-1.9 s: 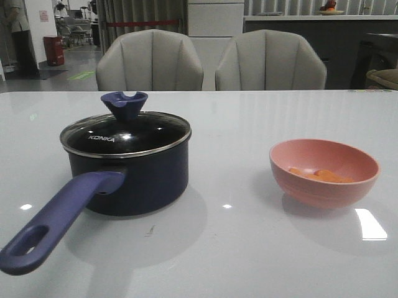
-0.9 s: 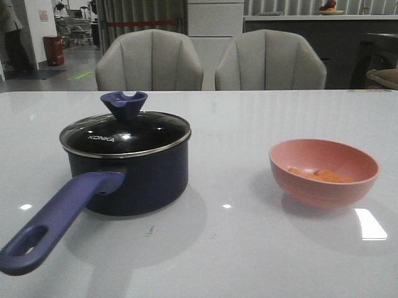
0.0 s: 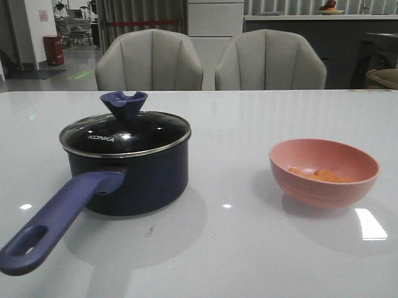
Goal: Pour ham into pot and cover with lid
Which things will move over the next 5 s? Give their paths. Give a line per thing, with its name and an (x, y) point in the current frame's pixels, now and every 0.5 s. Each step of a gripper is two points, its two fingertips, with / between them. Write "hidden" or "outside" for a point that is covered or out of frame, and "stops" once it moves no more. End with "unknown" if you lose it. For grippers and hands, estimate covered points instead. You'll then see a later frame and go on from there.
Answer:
glass lid with blue knob: (126, 130) (126, 130) (126, 130) (126, 130) (126, 130) (126, 130) (126, 130) (126, 130) (126, 130) (128, 121) (118, 104)
left gripper: outside outside outside outside (0, 30)/(58, 33) (31, 51)/(92, 54) (83, 85)/(147, 89) (93, 106)/(157, 110) (97, 115)/(155, 118) (102, 108)/(156, 110) (91, 90)/(144, 92)

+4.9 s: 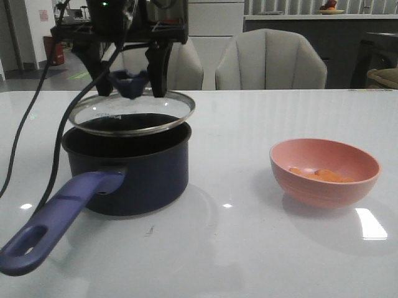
glass lid with blue knob: (132, 109) (58, 82) (22, 103) (13, 156) (9, 183) (9, 186) stops
left gripper: (105, 95)/(159, 97) (30, 67)/(82, 69) outside outside outside outside outside outside outside outside outside

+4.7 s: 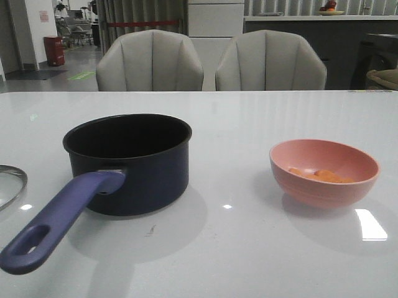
pink bowl: (325, 173) (325, 173) (325, 173) (325, 173) (325, 173) (316, 160) (304, 143) (244, 87) (184, 80) (124, 72) (112, 73)
orange ham slices: (322, 177) (322, 177) (322, 177) (322, 177) (322, 177) (314, 165) (304, 149) (244, 96) (191, 109) (138, 123) hidden
right gripper: outside outside outside outside (375, 133)/(397, 138) (358, 133)/(378, 137) (338, 133)/(354, 135) (272, 86)/(286, 87) (210, 91)/(222, 96) (148, 96)/(159, 104) (138, 100)/(148, 109)

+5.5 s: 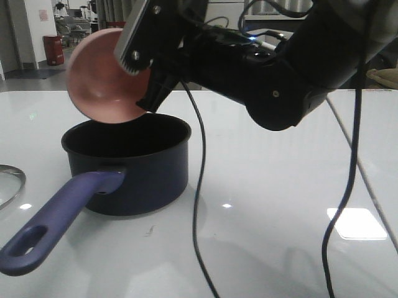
pink bowl: (112, 76) (133, 35) (286, 42) (327, 124) (330, 151) (324, 163) (322, 168) stops
right gripper: (141, 104)/(151, 112) (142, 24)/(154, 30) (317, 42)/(332, 46) (358, 126)/(374, 128) (354, 122)/(373, 124) (338, 95)/(362, 99) (340, 40)/(375, 41) outside outside outside outside

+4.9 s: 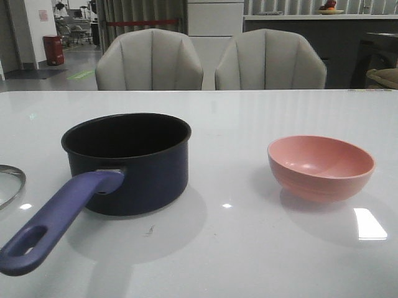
glass lid with blue knob: (9, 186) (9, 186) (9, 186) (9, 186) (9, 186) (11, 179) (16, 112) (81, 81) (115, 87) (118, 105) (119, 124)
left gripper: outside outside outside (0, 163)/(0, 165) (0, 169)/(0, 172) (0, 163)/(0, 166) (0, 97)/(17, 99) (56, 67)/(96, 70) (87, 72)/(137, 77) (92, 89)/(141, 95) (98, 108)/(146, 114)

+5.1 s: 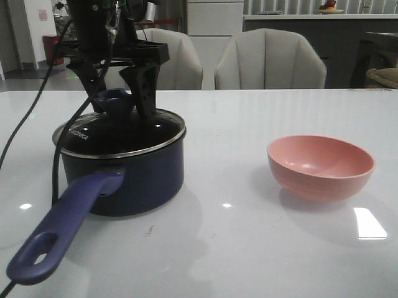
left gripper: (99, 112)/(147, 119) (98, 114)/(150, 122) (99, 65)/(153, 69) outside outside outside outside outside outside outside outside

